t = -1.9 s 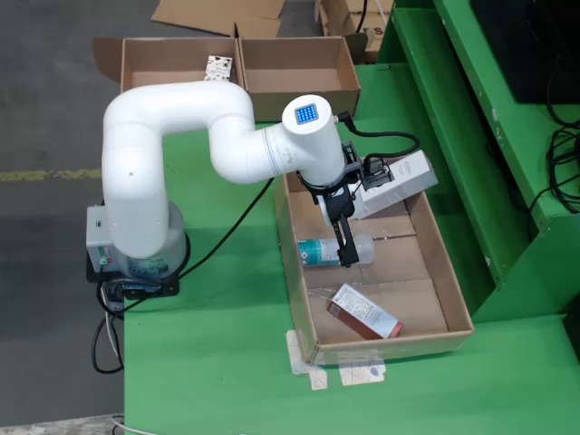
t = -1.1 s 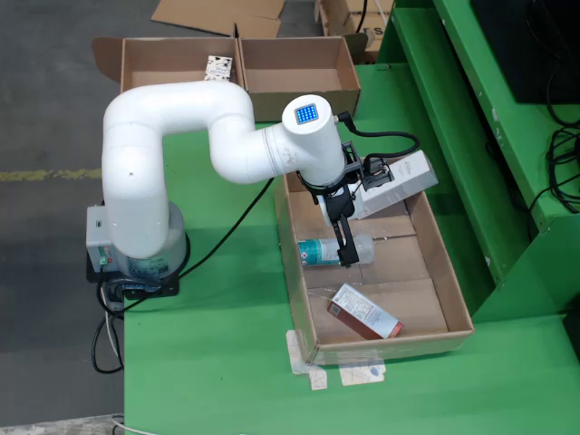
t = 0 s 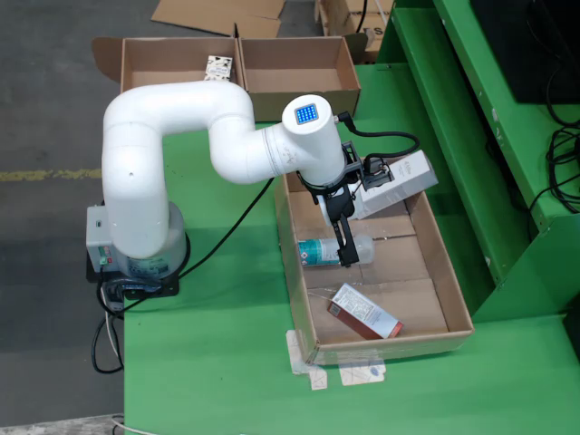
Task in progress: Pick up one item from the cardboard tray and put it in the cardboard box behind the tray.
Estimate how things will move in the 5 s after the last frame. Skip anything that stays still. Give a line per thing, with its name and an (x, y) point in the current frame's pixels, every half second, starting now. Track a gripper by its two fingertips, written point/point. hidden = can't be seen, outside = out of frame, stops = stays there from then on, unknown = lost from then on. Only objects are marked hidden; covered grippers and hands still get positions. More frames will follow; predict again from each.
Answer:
black two-finger gripper: (348, 266)/(338, 213) (348, 266)/(338, 213) (360, 259)/(348, 208) (370, 249)/(357, 198) (362, 230)/(349, 180) (346, 204)/(334, 157) (343, 180)/(329, 135) (343, 177)/(326, 134) (350, 196)/(329, 152) (378, 201)/(356, 159) (429, 178)/(407, 138)

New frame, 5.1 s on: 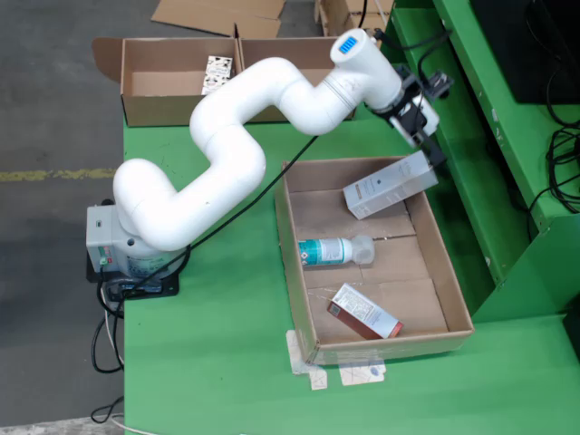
black two-finger gripper: (440, 172)/(418, 132) (463, 168)/(439, 131) (434, 184)/(414, 143) (404, 172)/(386, 131) (400, 182)/(377, 144) (433, 191)/(407, 153) (458, 194)/(431, 155) (458, 194)/(431, 155) (457, 192)/(430, 153) (452, 185)/(427, 147) (448, 178)/(423, 140)

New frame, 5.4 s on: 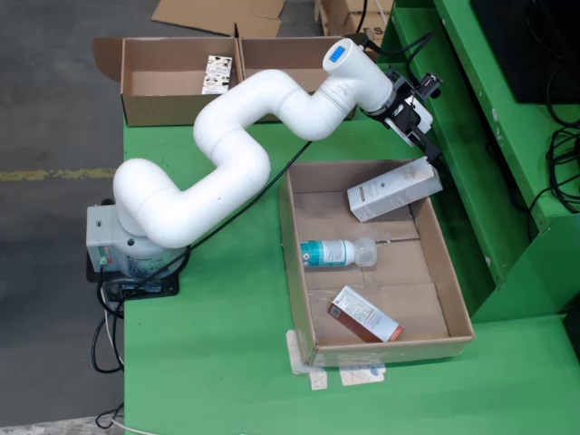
black two-finger gripper: (444, 172)/(420, 135) (444, 172)/(420, 135) (444, 172)/(420, 135) (445, 181)/(424, 142) (442, 187)/(426, 146) (441, 191)/(427, 149) (441, 192)/(428, 150) (438, 199)/(425, 157) (432, 214)/(419, 169) (432, 217)/(419, 173) (432, 213)/(422, 181)

